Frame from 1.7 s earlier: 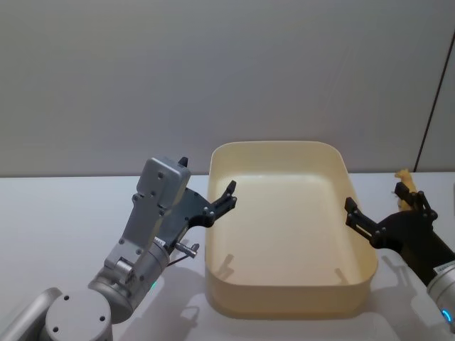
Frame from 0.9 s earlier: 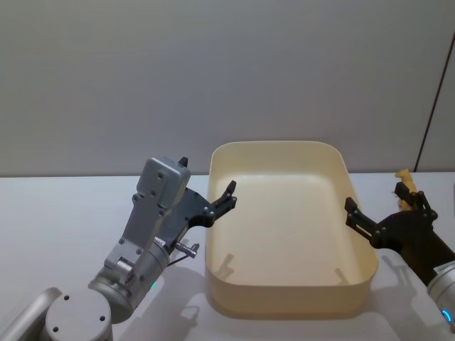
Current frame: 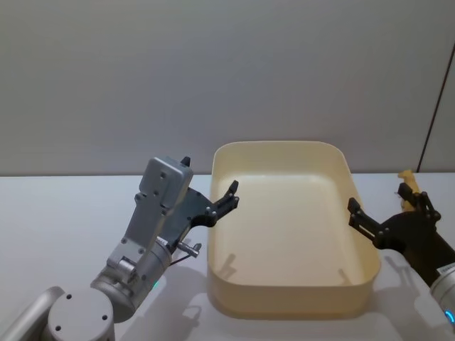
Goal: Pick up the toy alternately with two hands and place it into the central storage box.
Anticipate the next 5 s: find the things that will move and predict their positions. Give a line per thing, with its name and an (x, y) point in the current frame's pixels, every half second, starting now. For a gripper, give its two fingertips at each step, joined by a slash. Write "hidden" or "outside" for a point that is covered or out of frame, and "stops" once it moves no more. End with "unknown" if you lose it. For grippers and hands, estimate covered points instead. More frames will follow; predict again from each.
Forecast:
black toy panther: hidden hidden hidden (403, 237) (403, 237) (404, 228) (413, 199) (422, 170) (402, 152) (338, 153) (294, 205)
robot's right gripper: (350, 200)/(398, 184) (387, 206)/(436, 194) (402, 223)/(450, 211) (394, 236)/(438, 224) (384, 240)/(420, 230) (390, 239)/(405, 235) (393, 232)/(402, 230) (411, 190)/(420, 188) (403, 149)/(413, 147) (334, 156)/(342, 154) (284, 165)/(307, 156)

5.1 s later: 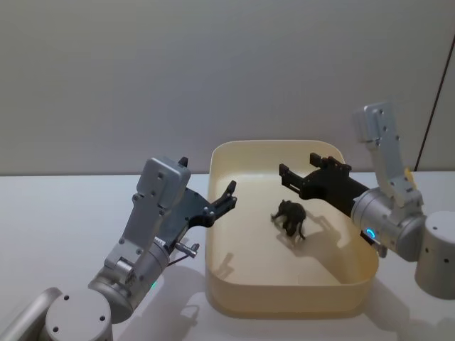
black toy panther: (291, 217) (302, 220) stops
tan toy calf: (408, 197) (408, 197) (408, 197) (408, 197) (408, 197) (408, 197) (408, 197) (408, 196) (409, 189) (412, 166) (390, 139)
robot's right gripper: (283, 165)/(310, 154) (312, 150)/(353, 140) (378, 144)/(424, 140) (410, 157)/outside (419, 172)/outside (403, 183)/(450, 180) (393, 190)/(438, 187) (395, 192)/(424, 189) (401, 191)/(417, 189) (404, 164)/(420, 163) (381, 139)/(398, 137)

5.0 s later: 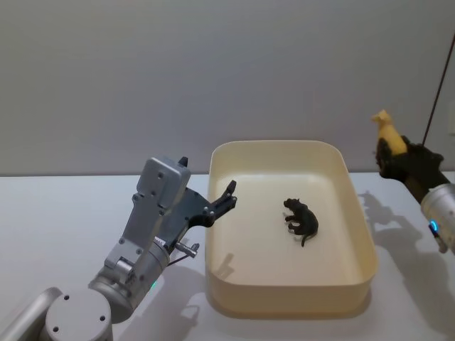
tan toy calf: (390, 139) (329, 148) (279, 189) (238, 222) stops
robot's left gripper: (182, 162)/(228, 184) (183, 162)/(228, 184) (183, 162)/(228, 184) (183, 162)/(228, 184) (183, 162)/(228, 184) (178, 166)/(224, 185) (148, 178)/(193, 188) (136, 182)/(179, 190) (132, 196)/(174, 200) (129, 213)/(168, 214) (136, 219)/(158, 218)
robot's right gripper: (381, 139)/(398, 137) (318, 148)/(332, 145) (278, 159)/(309, 150) (308, 138)/(350, 131) (354, 115)/(398, 113) (370, 107)/(416, 107) (376, 104)/(421, 105) stops

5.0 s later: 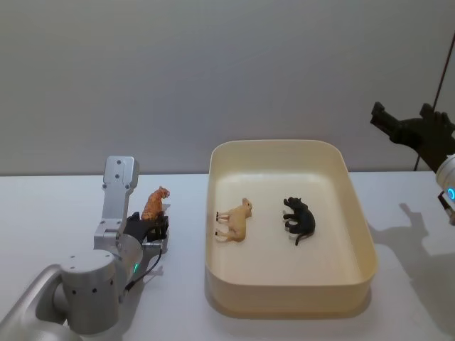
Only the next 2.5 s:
orange toy tiger: (154, 208) (147, 200) (156, 168) (193, 152) (238, 144) (267, 186)
robot's left gripper: (136, 219)/(158, 218) (137, 212)/(148, 212) (144, 177)/(156, 179) (178, 159)/(189, 163) (226, 144)/(237, 151) (249, 133)/(273, 152)

